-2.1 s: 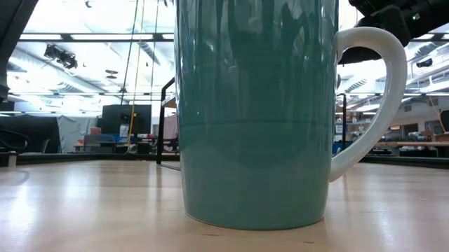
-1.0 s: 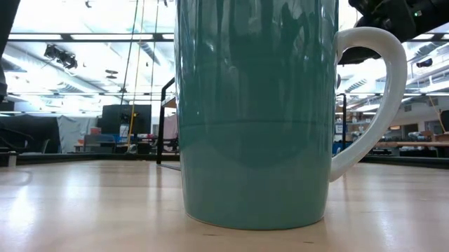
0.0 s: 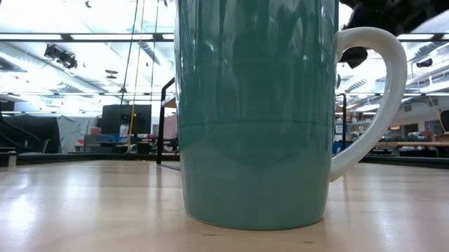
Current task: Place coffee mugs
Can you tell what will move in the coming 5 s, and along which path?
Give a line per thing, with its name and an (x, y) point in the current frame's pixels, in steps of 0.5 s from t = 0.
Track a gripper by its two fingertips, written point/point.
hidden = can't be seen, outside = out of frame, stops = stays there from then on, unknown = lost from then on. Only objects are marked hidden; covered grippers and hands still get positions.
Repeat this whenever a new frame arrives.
left gripper: outside (165, 25)/(135, 16) (161, 36)/(134, 30) outside outside outside outside outside outside (181, 2)/(174, 0) (180, 6)/(173, 0)
right gripper: (307, 37)/(314, 48) (297, 13)/(306, 23) outside outside outside outside outside outside outside outside outside

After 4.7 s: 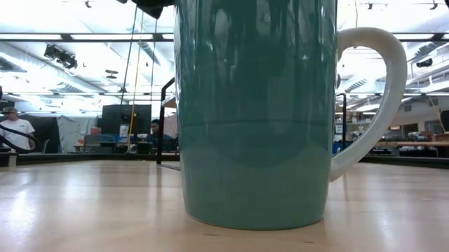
left gripper: (181, 1)/(174, 0) (180, 8)/(172, 0) (179, 10)/(171, 0) (179, 11)/(171, 0) (179, 11)/(171, 0) (179, 11)/(171, 0) (178, 13)/(169, 1) (175, 16)/(167, 4) (173, 18)/(165, 6) (167, 26)/(157, 9) (164, 32)/(154, 15)

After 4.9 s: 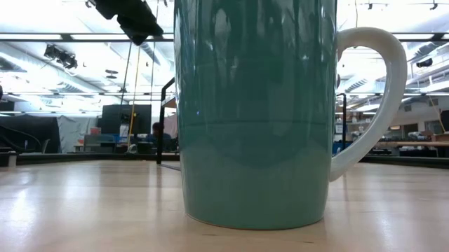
teal mug with white handle: (265, 100) (265, 100) (265, 100) (270, 100) (278, 105) (277, 107) (270, 95) (271, 83) (245, 29) (231, 38) (229, 45)
right gripper: outside outside outside outside (327, 63)/(311, 62) (300, 85)/(292, 84) (281, 75)/(276, 74) (272, 59)/(269, 58) (246, 5)/(243, 5) (230, 22)/(228, 22) (227, 29)/(225, 29)

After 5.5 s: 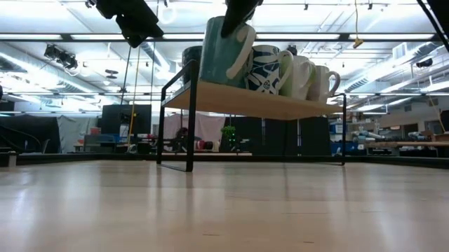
left gripper: (164, 34)/(159, 20) (163, 33)/(157, 19) (163, 32)/(156, 18) (162, 32)/(155, 19) (157, 33)/(149, 20) (148, 26)/(139, 14) (132, 10)/(123, 0) (127, 6)/(117, 0) (127, 6)/(117, 0) (122, 7)/(112, 0) (118, 8)/(107, 0)
right gripper: (223, 36)/(222, 36) (220, 36)/(223, 38) (218, 34)/(224, 38) (220, 29)/(225, 34) outside outside outside outside outside outside (381, 0)/(388, 0)

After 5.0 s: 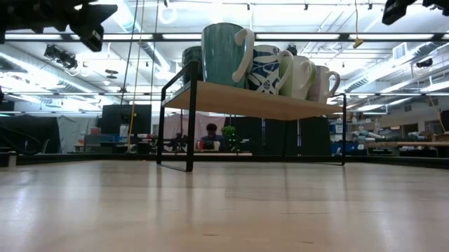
left gripper: (118, 8)/(107, 0) (112, 23)/(103, 9) (109, 34)/(100, 22) (110, 41)/(102, 30) (112, 44)/(105, 33) stops
right gripper: (381, 0)/(388, 0) (371, 0)/(379, 0) (363, 9)/(372, 4) (355, 30)/(364, 18) (349, 43)/(356, 31) stops

